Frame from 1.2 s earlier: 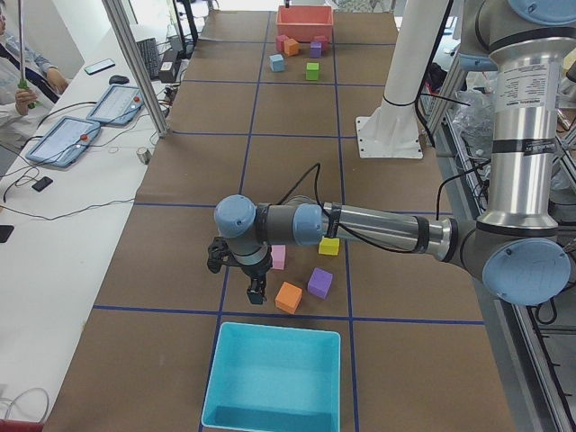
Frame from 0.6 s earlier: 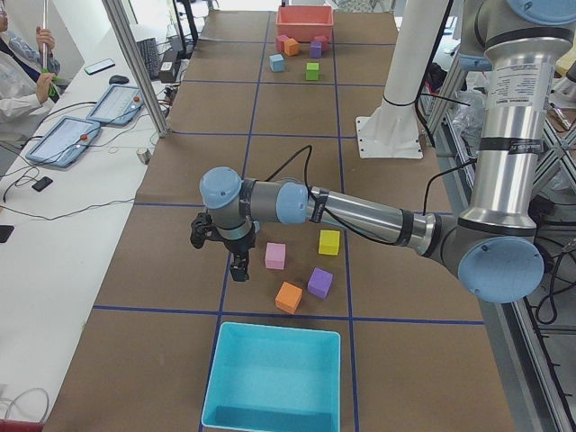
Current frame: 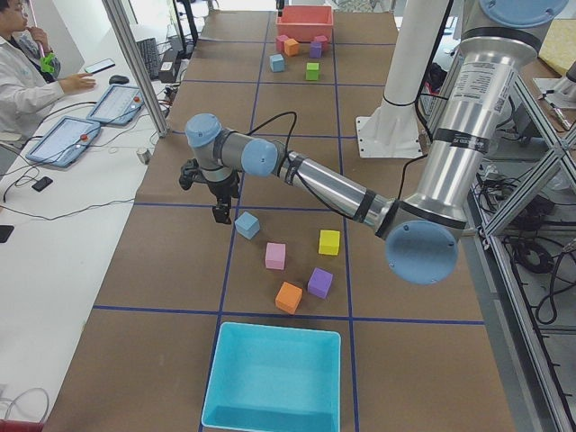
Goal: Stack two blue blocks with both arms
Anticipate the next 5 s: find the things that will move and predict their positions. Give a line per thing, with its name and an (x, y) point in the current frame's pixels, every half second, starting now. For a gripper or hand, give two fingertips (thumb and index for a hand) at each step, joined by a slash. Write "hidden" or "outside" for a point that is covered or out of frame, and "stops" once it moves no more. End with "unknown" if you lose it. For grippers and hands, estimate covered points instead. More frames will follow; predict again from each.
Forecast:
hand on the left: (89, 75)/(95, 79) (95, 71)/(102, 75) (101, 68)/(109, 71) (107, 65)/(116, 68) stops
hand on the right: (31, 30)/(33, 28) (34, 33)/(35, 30) (37, 36)/(36, 33) stops
robot's left gripper: (228, 215)/(237, 192) (225, 207)/(237, 187) (226, 215)/(241, 198) (231, 221)/(246, 204) (236, 228)/(250, 210) (238, 230)/(252, 212) (240, 230)/(254, 213) (242, 230)/(255, 213) (242, 233)/(255, 216) (245, 233)/(256, 219) (247, 232)/(255, 221)
robot's right gripper: (280, 20)/(278, 14) (274, 37)/(273, 30) (273, 48)/(271, 40) (273, 54)/(271, 46) (274, 57)/(271, 48) (275, 59)/(272, 51) (274, 61)/(271, 53) (275, 63)/(272, 54) (276, 65)/(273, 56) (277, 67)/(274, 58) (275, 71)/(272, 64)

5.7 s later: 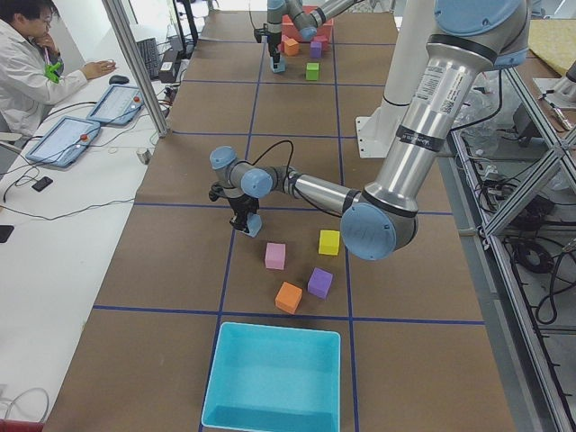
light blue block: (250, 225) (249, 221) (249, 216) (245, 201) (243, 183) (242, 164) (245, 153) (250, 144) (256, 137) (261, 133) (268, 122)
light blue block: (278, 64) (277, 64) (276, 64) (273, 65) (273, 78) (275, 97) (276, 112) (276, 125) (276, 131) stops
robot's left gripper: (248, 232)/(255, 222) (248, 232)/(255, 222) (246, 226)/(253, 216) (243, 210)/(249, 199) (241, 189)/(243, 178) (242, 171)/(241, 160) (249, 158)/(247, 148) (254, 150)/(251, 140) (256, 146)/(253, 136) (263, 141)/(261, 131) (269, 131)/(268, 121)
robot's right gripper: (276, 69)/(273, 63) (276, 68)/(274, 62) (275, 69)/(272, 63) (269, 67)/(267, 61) (270, 82)/(269, 76) (270, 104)/(271, 97) (271, 121)/(273, 113) (271, 131)/(273, 122) (273, 135)/(274, 124) (267, 124)/(269, 113) (259, 108)/(260, 98)

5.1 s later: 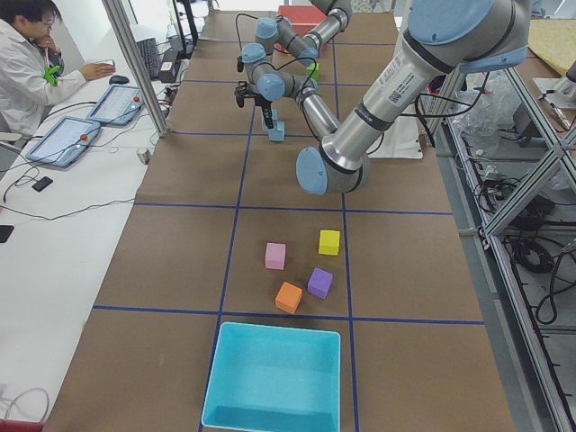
robot's left gripper: (271, 128)/(270, 119) (278, 124)/(277, 116) (279, 125)/(279, 117) (278, 126)/(278, 118) (276, 126)/(276, 117) (273, 128)/(273, 113) (266, 124)/(267, 108) (250, 135)/(253, 117) (220, 169)/(229, 149) (211, 225)/(224, 201) (235, 275)/(246, 247)
robot's right gripper: (258, 106)/(259, 96) (256, 102)/(256, 92) (256, 102)/(256, 93) (256, 102)/(256, 92) (256, 102)/(257, 93) (255, 101)/(255, 91) (256, 91)/(256, 82) (262, 81)/(262, 72) (262, 54)/(263, 46) (269, 23)/(270, 16) (284, 14)/(285, 7)

